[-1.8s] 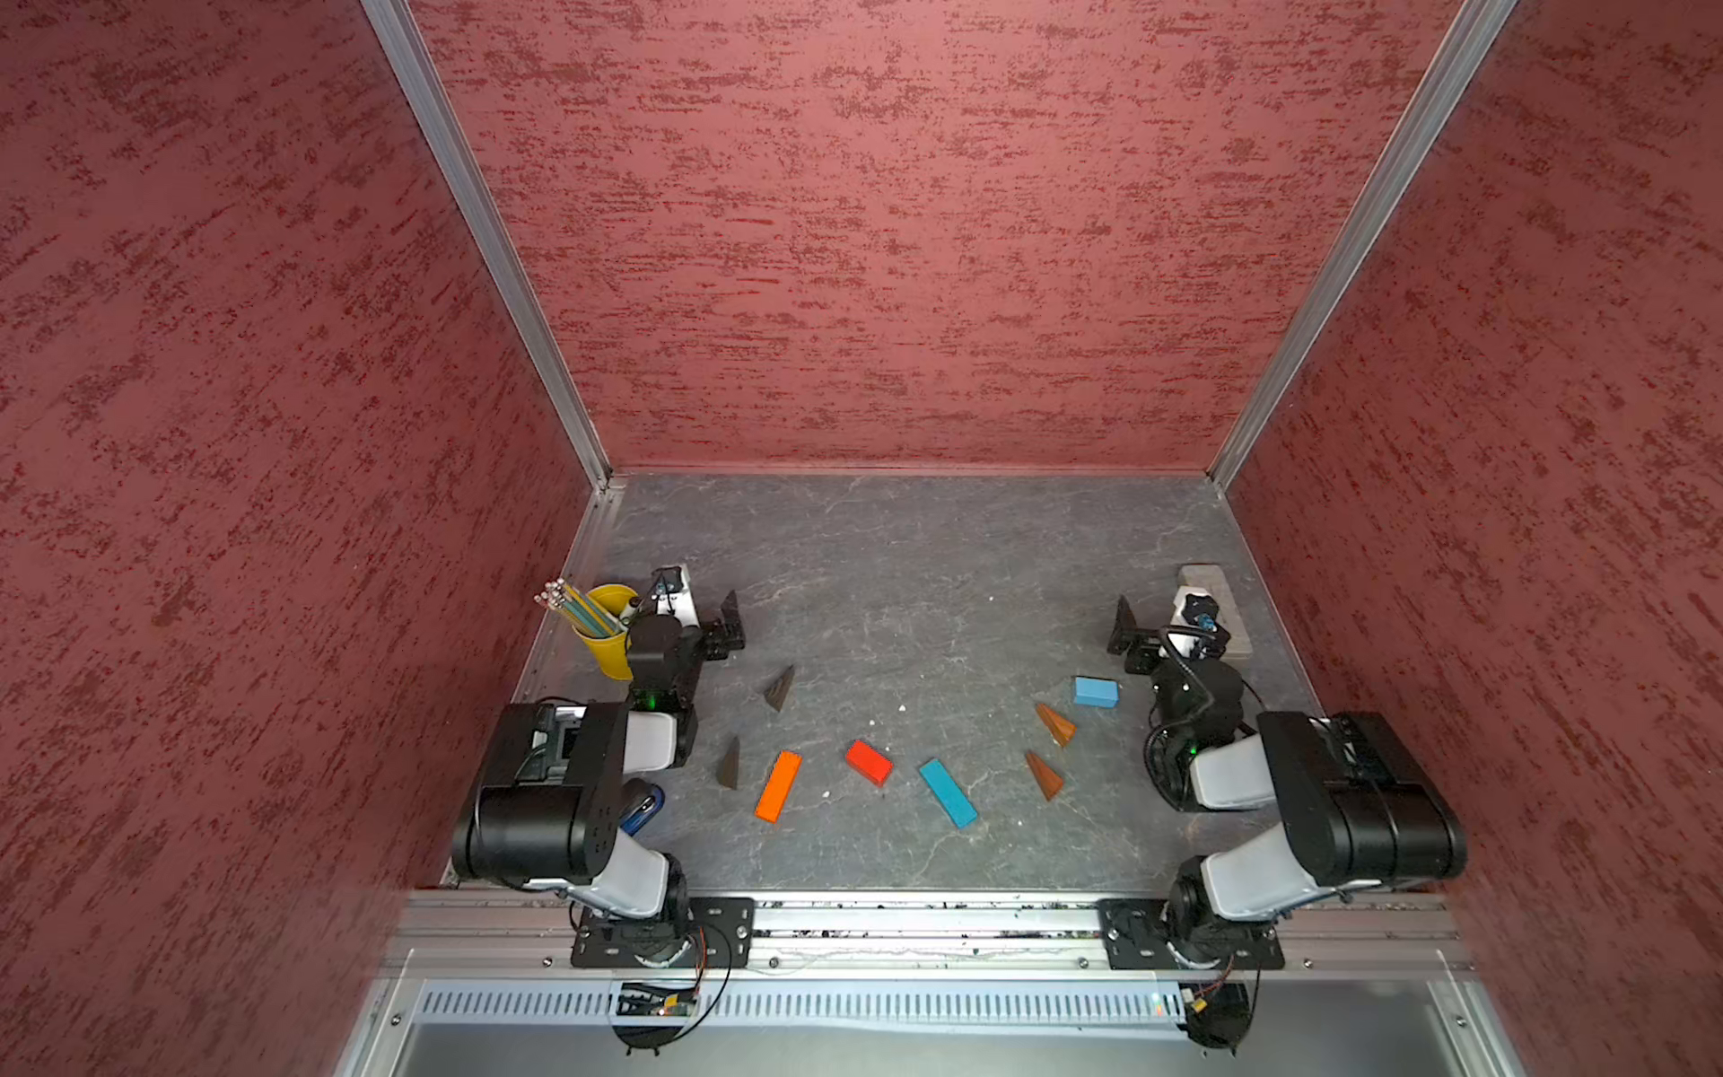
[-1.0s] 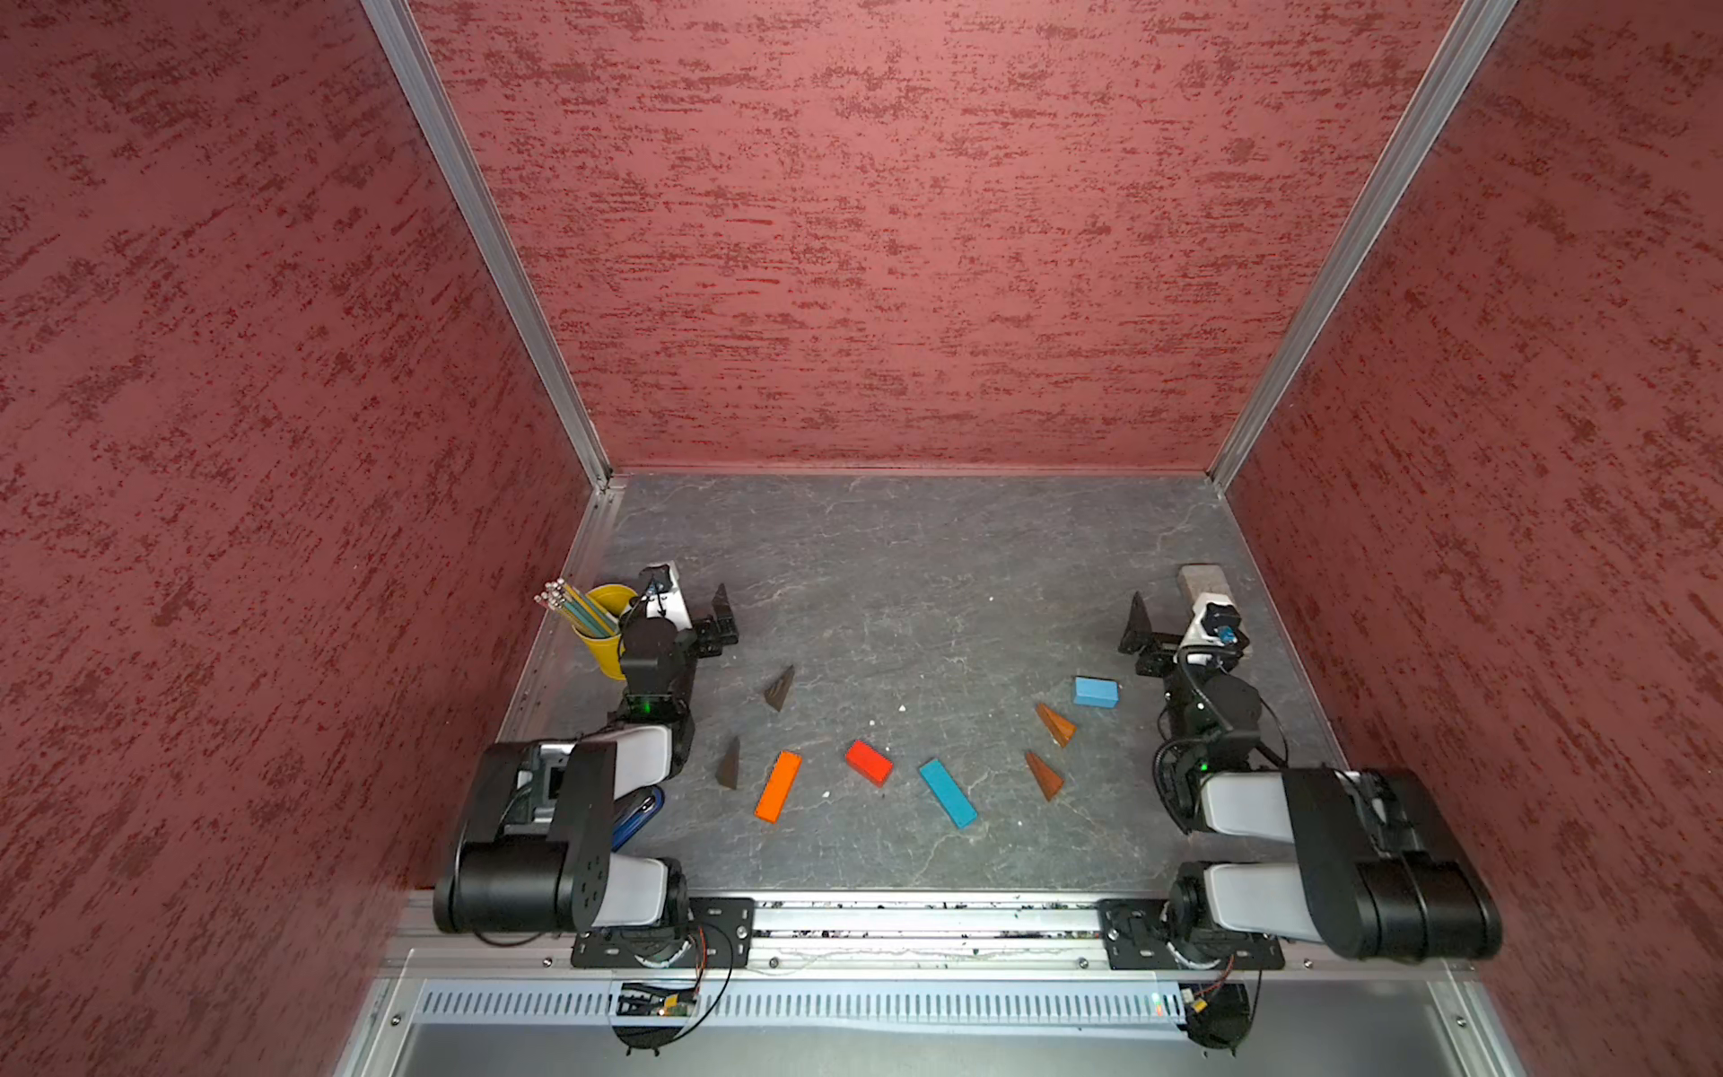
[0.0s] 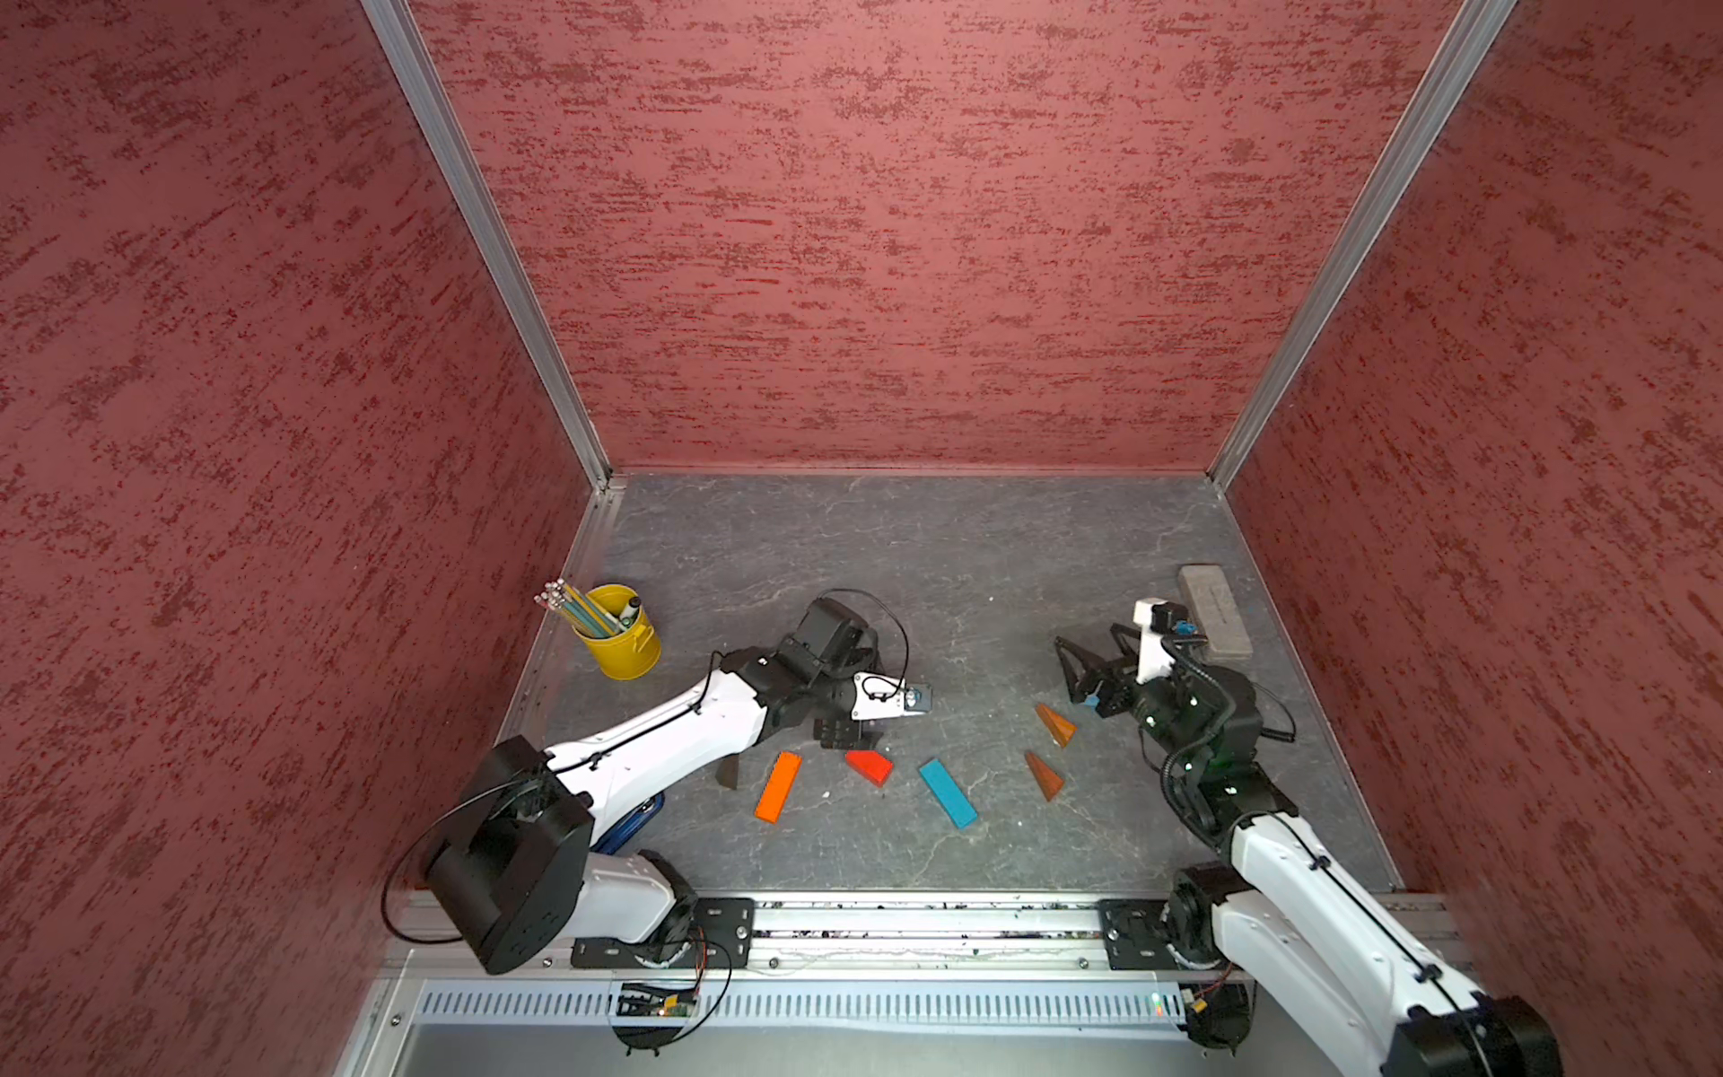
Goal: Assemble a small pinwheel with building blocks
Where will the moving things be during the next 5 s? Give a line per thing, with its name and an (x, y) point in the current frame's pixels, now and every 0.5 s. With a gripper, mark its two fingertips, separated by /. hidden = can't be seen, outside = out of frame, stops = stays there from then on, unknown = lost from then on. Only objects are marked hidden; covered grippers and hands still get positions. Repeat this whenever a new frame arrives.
red rectangular block: (867, 762) hidden hidden (867, 765) (869, 765) (872, 765) (872, 765) (877, 716) (883, 655) (886, 630) (885, 630)
robot's left gripper: (882, 675)/(879, 731) (859, 747)/(844, 804) (873, 733)/(857, 785) (875, 745)/(865, 780) (874, 730)/(868, 763) (874, 738)/(863, 775) (875, 741)/(864, 774) (875, 696)/(872, 716) (887, 620)/(888, 637) (886, 619)/(886, 636) (886, 607)/(887, 651)
robot's right gripper: (1056, 640)/(1109, 628) (986, 688)/(1031, 656) (984, 690)/(1029, 656) (983, 692)/(1027, 658) (978, 698)/(1022, 663) (978, 698)/(1021, 663) (978, 698)/(1021, 662) (985, 686)/(1032, 653) (948, 710)/(992, 668) stops

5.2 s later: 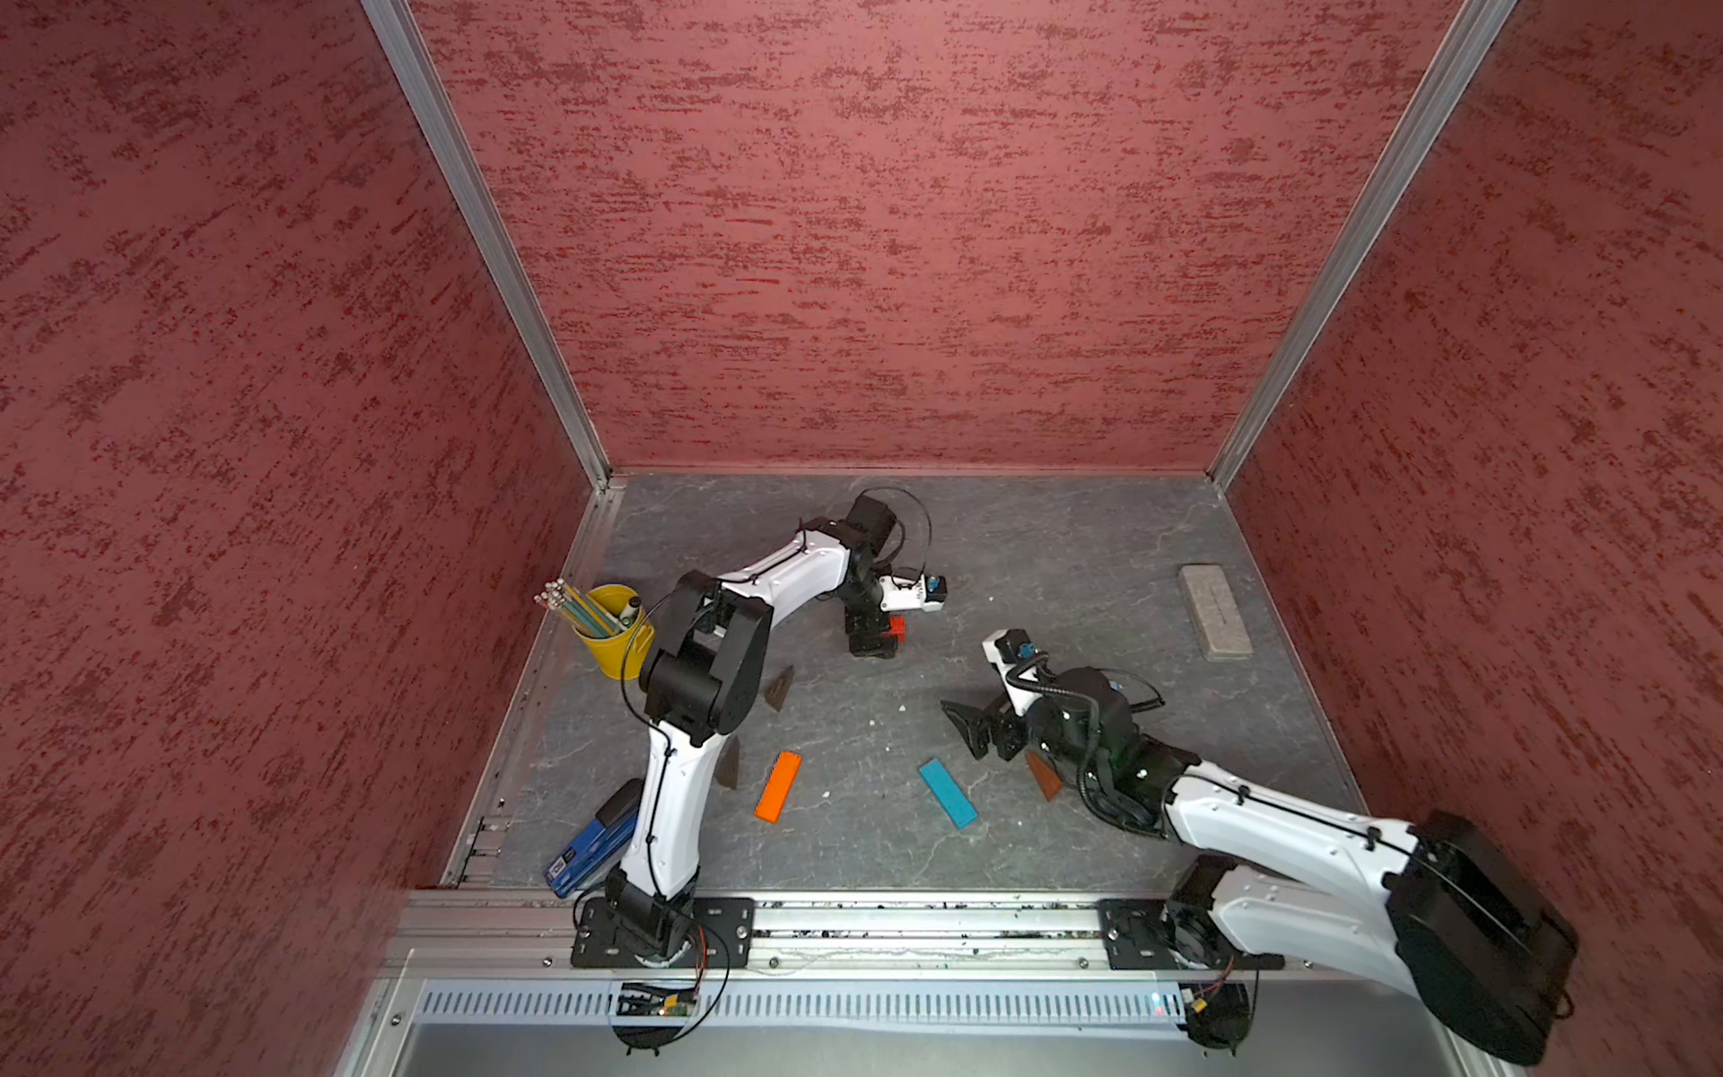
short light blue block: hidden hidden (1096, 692) hidden hidden hidden hidden (1034, 641) (945, 626) (905, 661) (890, 678)
robot's left gripper: (887, 600)/(890, 654) (912, 536)/(945, 596) (1016, 626)/(1035, 673) (1070, 650)/(1086, 697) (1079, 658)/(1097, 704) (1092, 673)/(1107, 714) (1086, 682)/(1092, 699) (1026, 641)/(1035, 656) (927, 633)/(936, 650) (892, 658)/(898, 676) (877, 675)/(883, 692)
robot's right gripper: (942, 705)/(990, 666) (1030, 633)/(1096, 615) (1068, 618)/(1135, 602) (1033, 648)/(1086, 611) (1037, 651)/(1088, 609) (1037, 653)/(1089, 610) (1037, 653)/(1088, 610) (1035, 651)/(1087, 610) (1002, 667)/(1050, 632) (957, 705)/(1003, 662) (957, 705)/(1002, 662)

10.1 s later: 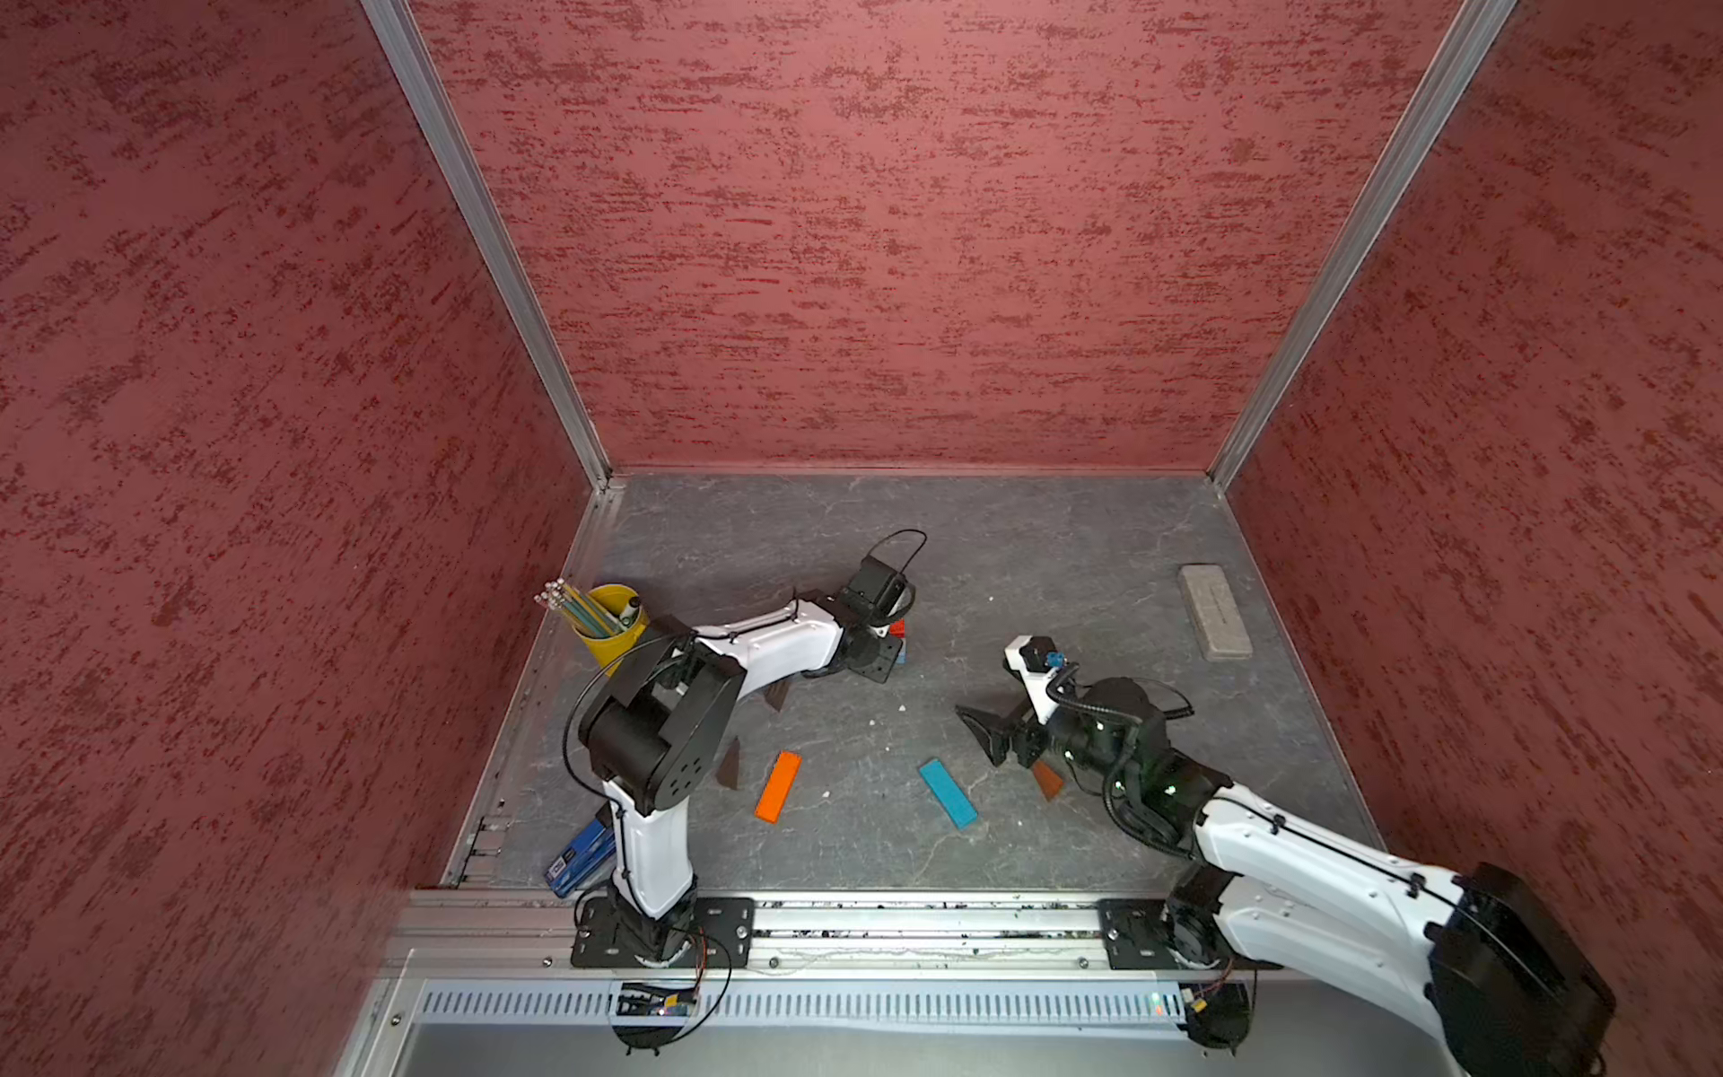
robot's left gripper: (862, 649)/(883, 659) (861, 649)/(882, 658) (862, 648)/(886, 658) (801, 608)/(828, 622) (760, 690)/(786, 708) (753, 692)/(779, 706) (761, 689)/(784, 700) (765, 694)/(781, 701) (782, 670)/(795, 678) (823, 593)/(828, 606) (827, 581)/(827, 595)

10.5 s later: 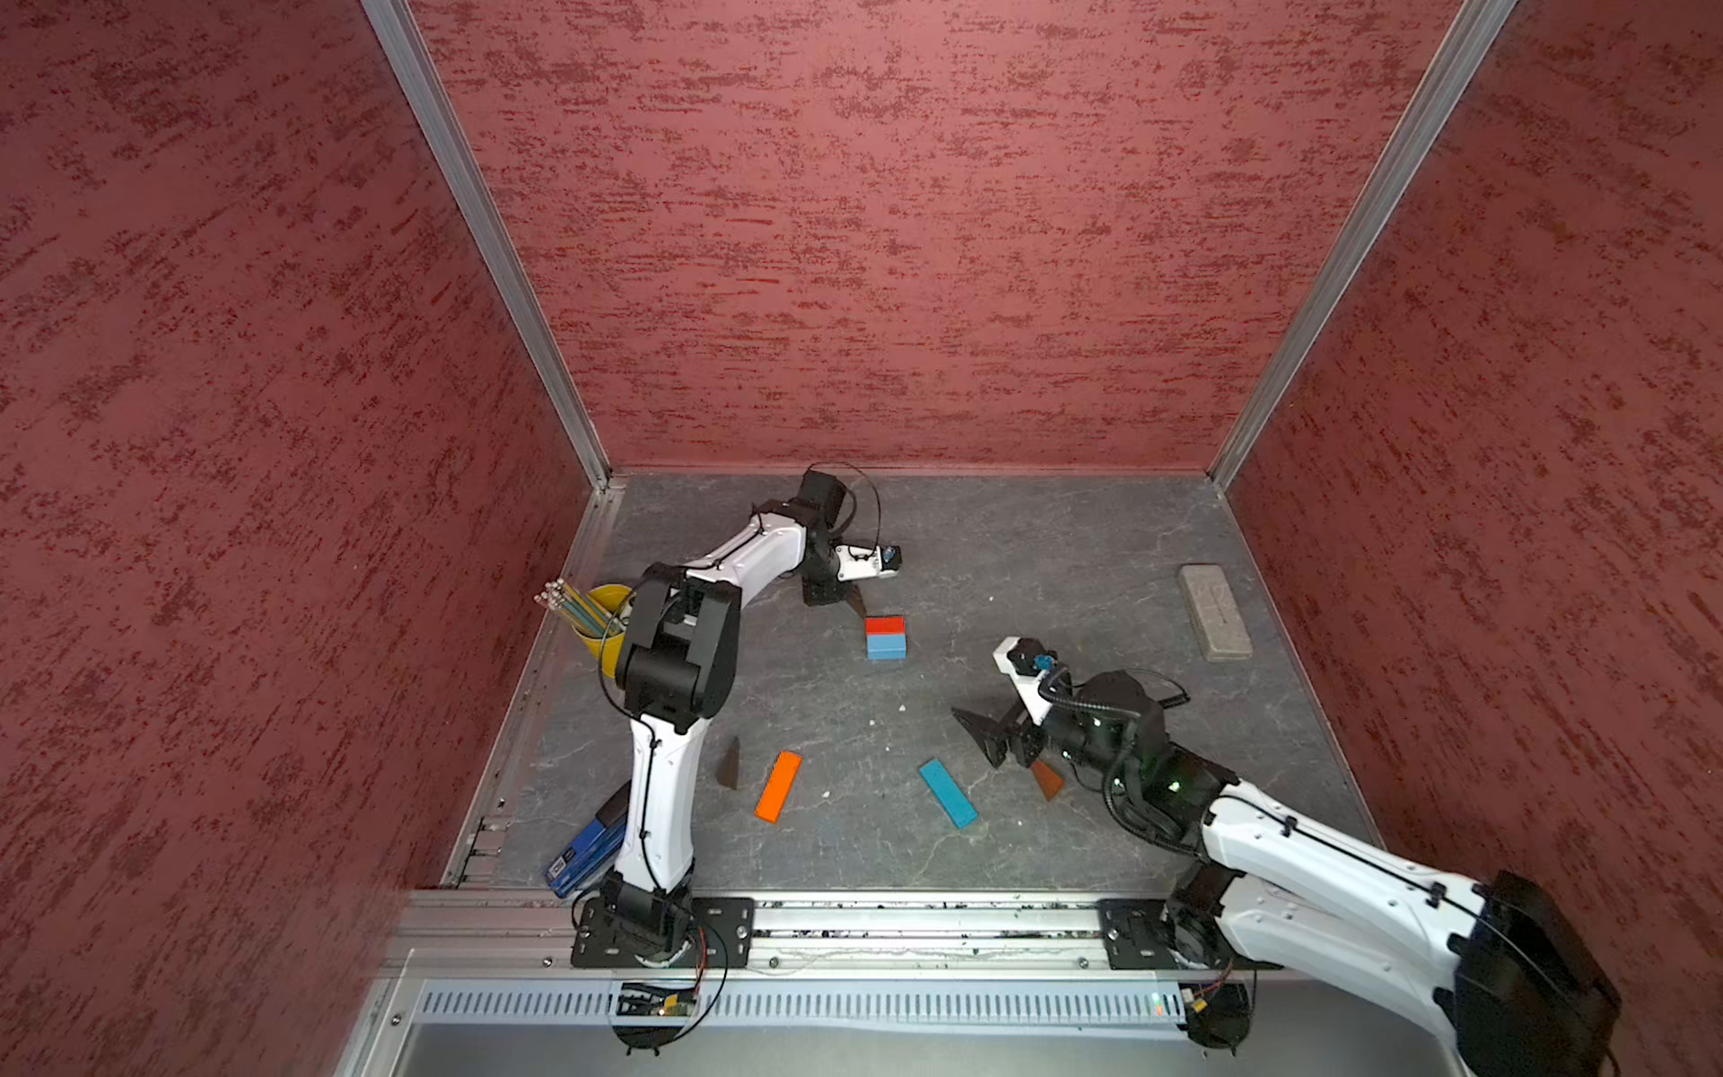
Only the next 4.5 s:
robot's left gripper: (843, 580)/(844, 595) (813, 568)/(820, 589) (741, 722)/(755, 758) (714, 752)/(742, 784) (710, 763)/(736, 786) (703, 763)/(724, 779) (710, 764)/(724, 774) (759, 680)/(770, 691) (811, 657)/(817, 670) (820, 648)/(825, 662)

